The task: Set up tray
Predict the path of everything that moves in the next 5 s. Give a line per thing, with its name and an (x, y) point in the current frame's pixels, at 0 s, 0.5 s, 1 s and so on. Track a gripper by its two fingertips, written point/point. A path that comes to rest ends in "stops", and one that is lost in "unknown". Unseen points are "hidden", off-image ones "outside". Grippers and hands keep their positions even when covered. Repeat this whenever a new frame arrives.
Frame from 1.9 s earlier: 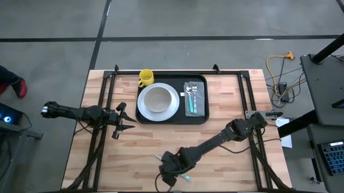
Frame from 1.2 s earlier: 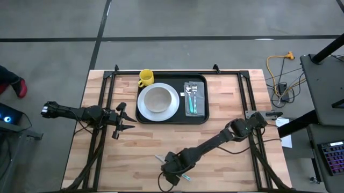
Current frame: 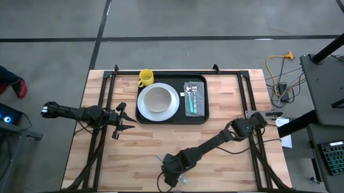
knife with teal handle: (172, 169) (171, 169) (172, 168) (174, 161) (173, 152) (178, 145) (188, 133) (197, 119) (198, 106) (198, 99) (199, 99)
robot's right gripper: (173, 172)/(174, 170) (174, 171)/(174, 171) (174, 170)/(174, 170) (175, 164)/(175, 164) (174, 154)/(174, 154) (179, 146)/(179, 146) (187, 136)/(187, 136) (197, 121)/(197, 121) (198, 109)/(198, 109) (198, 102)/(198, 102) (201, 102)/(201, 102)

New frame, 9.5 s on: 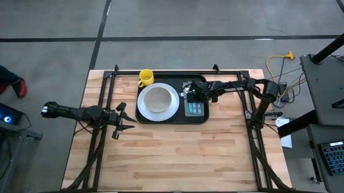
robot's right gripper: (196, 101)/(198, 101) (196, 99)/(198, 99) (195, 98)/(197, 98) (182, 98)/(184, 97) (168, 120)/(168, 117) (168, 117)/(168, 114) (171, 117)/(171, 114) (191, 112)/(191, 109) (206, 108)/(206, 106) (215, 106)/(215, 103) (224, 106)/(224, 104)

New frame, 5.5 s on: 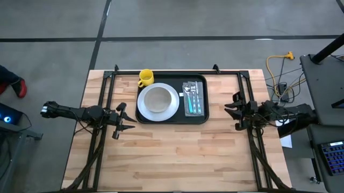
robot's right gripper: (225, 108)/(224, 105) (219, 114)/(219, 111) (216, 117)/(216, 115) stops

